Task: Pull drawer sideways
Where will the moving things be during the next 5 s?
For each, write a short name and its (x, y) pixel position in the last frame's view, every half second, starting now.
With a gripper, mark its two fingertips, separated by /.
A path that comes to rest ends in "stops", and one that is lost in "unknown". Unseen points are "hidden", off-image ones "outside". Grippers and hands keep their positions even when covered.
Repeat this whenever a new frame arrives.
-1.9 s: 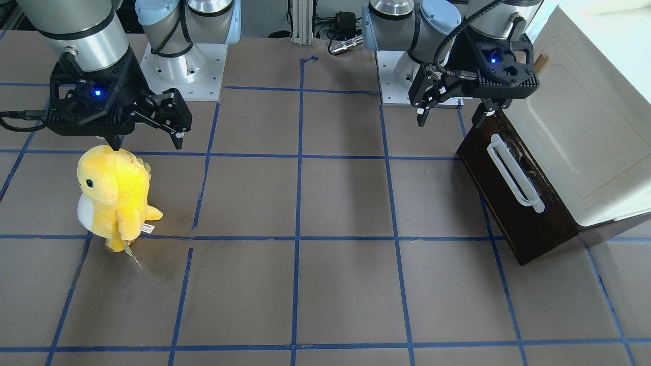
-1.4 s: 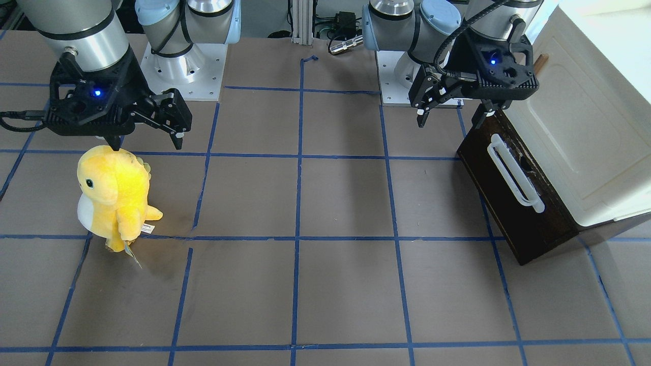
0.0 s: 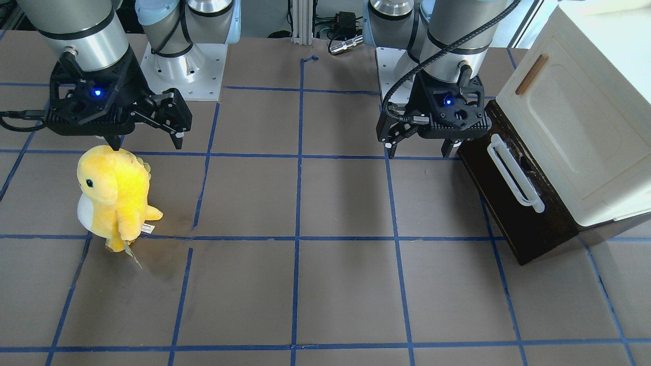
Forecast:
right gripper: (391, 158)/(446, 157) (413, 174)/(458, 165) (443, 188)/(483, 168) (479, 200)/(514, 169) (509, 209)/(540, 171) (516, 204)/(538, 177) (523, 200)/(536, 183) (528, 196)/(535, 188) (526, 193)/(532, 186) stops

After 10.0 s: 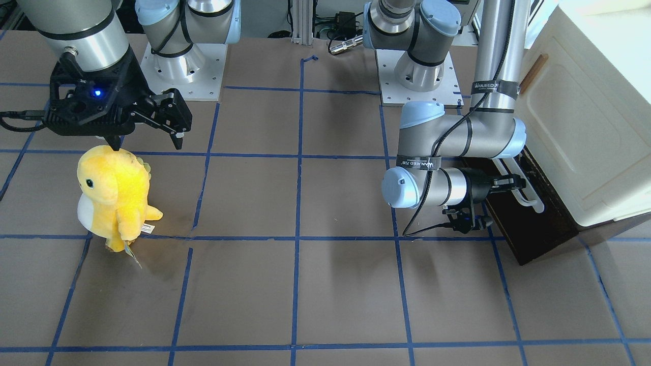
right gripper: (524, 186)/(527, 182) (520, 186)/(523, 182) (516, 186)/(519, 183) (513, 186)/(516, 183) (510, 186)/(513, 183) (505, 188)/(508, 185) (501, 190)/(504, 187) (495, 192)/(498, 188) (490, 194)/(494, 190) (493, 192)/(497, 187) (496, 190)/(501, 184)

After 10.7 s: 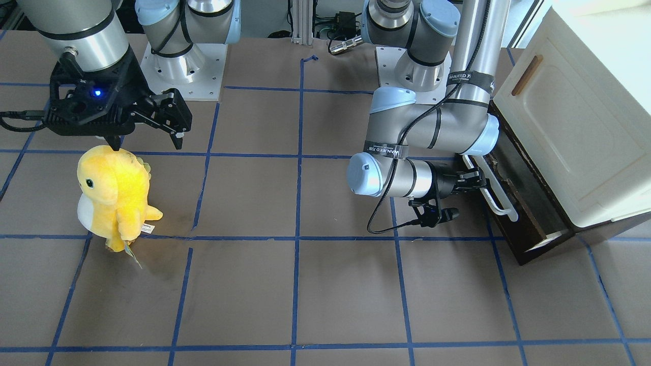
right gripper: (486, 184)/(490, 181) (482, 185)/(486, 182) (477, 186)/(482, 183) (473, 186)/(477, 183) (471, 186)/(475, 183) (468, 186)/(472, 182) (447, 179)/(465, 173) (422, 171)/(456, 162) (398, 160)/(448, 151) (393, 132)/(449, 133) (397, 127)/(453, 130)

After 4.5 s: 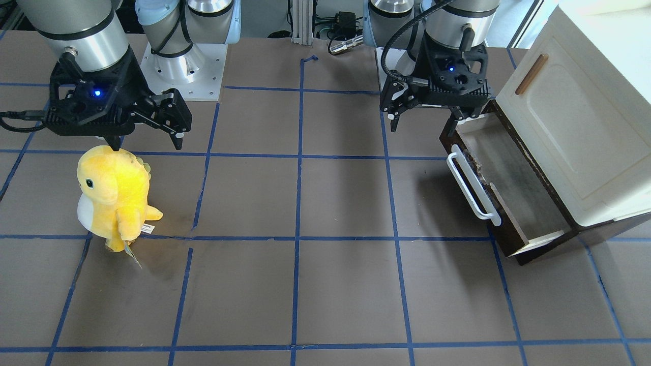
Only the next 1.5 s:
right gripper: (393, 131)/(449, 133) (397, 127)/(453, 130) (402, 122)/(458, 126) (407, 118)/(463, 123)

